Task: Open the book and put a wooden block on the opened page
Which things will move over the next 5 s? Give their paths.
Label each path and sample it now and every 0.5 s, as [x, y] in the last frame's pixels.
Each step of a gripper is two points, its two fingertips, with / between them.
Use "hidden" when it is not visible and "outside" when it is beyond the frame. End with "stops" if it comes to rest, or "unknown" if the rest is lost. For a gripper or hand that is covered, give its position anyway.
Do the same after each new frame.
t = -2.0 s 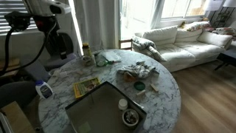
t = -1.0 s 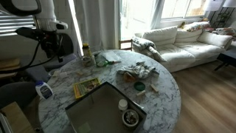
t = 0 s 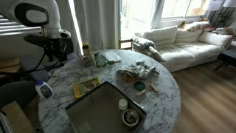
gripper: [63, 66]/[52, 62] [71, 77]/[62, 73] [75, 82]/[68, 80] [78, 83]/[72, 82] [81, 83]/[75, 83] [82, 83]/[76, 84] [85, 82]/[80, 84] [88, 80]/[84, 82] [88, 82]/[84, 86] [87, 77]/[83, 80] [82, 67]/[74, 70]

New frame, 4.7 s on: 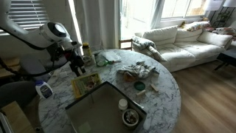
gripper: [85, 73]/[80, 76] [81, 66]/[72, 69] [80, 65]/[70, 68] [81, 64]/[70, 67] [81, 68]/[70, 71] [84, 69]/[74, 72] [83, 71]/[75, 73] [81, 72]/[78, 72] [81, 72]/[78, 73] [82, 72]/[77, 73] [84, 70]/[77, 72]

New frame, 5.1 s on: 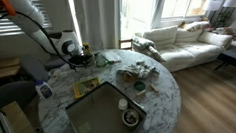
small wooden block: [79, 73] [81, 72] [80, 73] [77, 74] [73, 77] [70, 80] [71, 82] [72, 82] [73, 82] [75, 82] [79, 81]
gripper: [85, 69]/[77, 71] [86, 70]/[79, 72] [83, 72]/[80, 73] [79, 75]/[76, 75] [74, 77]/[70, 78] [72, 79]/[68, 79] [74, 80]/[70, 80] [73, 81]/[70, 82] [75, 81]/[72, 82] [78, 81]/[74, 82] [81, 81]/[78, 82]

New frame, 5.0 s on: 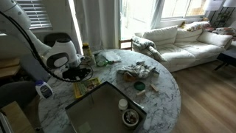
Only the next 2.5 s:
gripper: [81, 81]/[78, 82] [85, 82]/[81, 83] [88, 80]/[80, 82] [89, 72]/[78, 75] [93, 65]/[82, 66] [92, 63]/[83, 62]

